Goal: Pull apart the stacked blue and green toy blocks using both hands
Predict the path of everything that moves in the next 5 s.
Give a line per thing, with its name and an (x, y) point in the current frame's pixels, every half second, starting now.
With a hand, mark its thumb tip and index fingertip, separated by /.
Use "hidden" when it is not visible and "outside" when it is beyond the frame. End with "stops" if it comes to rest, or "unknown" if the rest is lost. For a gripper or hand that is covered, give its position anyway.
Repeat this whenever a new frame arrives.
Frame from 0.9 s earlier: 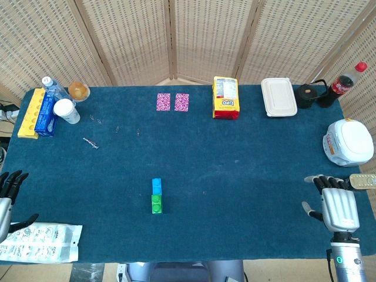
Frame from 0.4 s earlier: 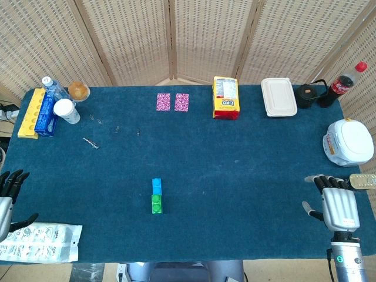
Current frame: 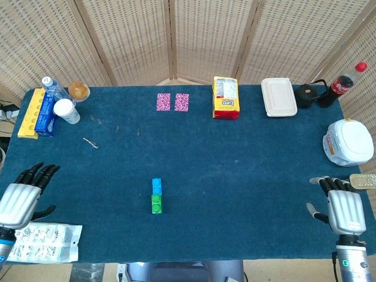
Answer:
blue toy block: (157, 194) (157, 194) (157, 194) (157, 194) (158, 195) (159, 196) (162, 192) (161, 176) (165, 163) (178, 155) (200, 155)
green toy block: (157, 204) (157, 204) (157, 204) (157, 204) (157, 204) (159, 205) (168, 200) (169, 181) (173, 166) (187, 158) (208, 159)
left robot hand: (55, 207)/(59, 167) (102, 194)/(120, 175) (137, 189)/(152, 176) (153, 188)/(168, 179) (155, 188)/(170, 181) (154, 190)/(169, 184) (154, 187)/(167, 178) (152, 176)/(164, 164) (157, 166)/(166, 154) (170, 160)/(175, 147) (194, 162)/(196, 148)
right robot hand: (308, 204)/(311, 180) (314, 207)/(317, 183) (321, 209)/(324, 185) (325, 210)/(330, 186) (327, 211)/(332, 187) (329, 211)/(334, 187) (329, 210)/(334, 186) (304, 204)/(307, 180) (283, 200)/(283, 176) (266, 197)/(266, 171) (247, 191)/(248, 162)

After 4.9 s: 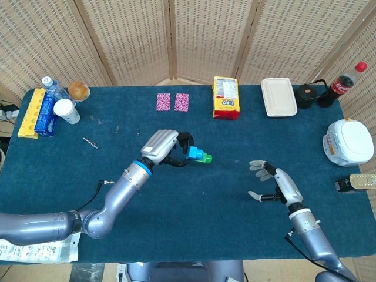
blue toy block: (196, 153) (218, 160) (228, 164) (228, 165) (217, 163) (201, 163) (184, 168) (181, 177) (188, 193) (194, 205) (194, 205)
green toy block: (203, 158) (225, 164) (235, 168) (236, 169) (239, 172) (241, 177) (241, 182) stops
left robot hand: (189, 161)/(192, 146) (213, 167)/(215, 153) (224, 172)/(226, 157) (223, 173)/(224, 157) (213, 170)/(215, 156) (197, 170)/(199, 156) (180, 174)/(183, 160) (173, 182)/(181, 161) (163, 184)/(177, 149) (131, 179)/(140, 139) (82, 190)/(81, 148)
right robot hand: (249, 192)/(250, 163) (237, 187)/(239, 159) (230, 180)/(233, 156) (230, 175)/(237, 159) (235, 178)/(240, 164) (240, 184)/(243, 169) (248, 187)/(247, 168) (256, 181)/(254, 158) (263, 178)/(262, 154) (272, 176)/(273, 152) (287, 182)/(289, 157)

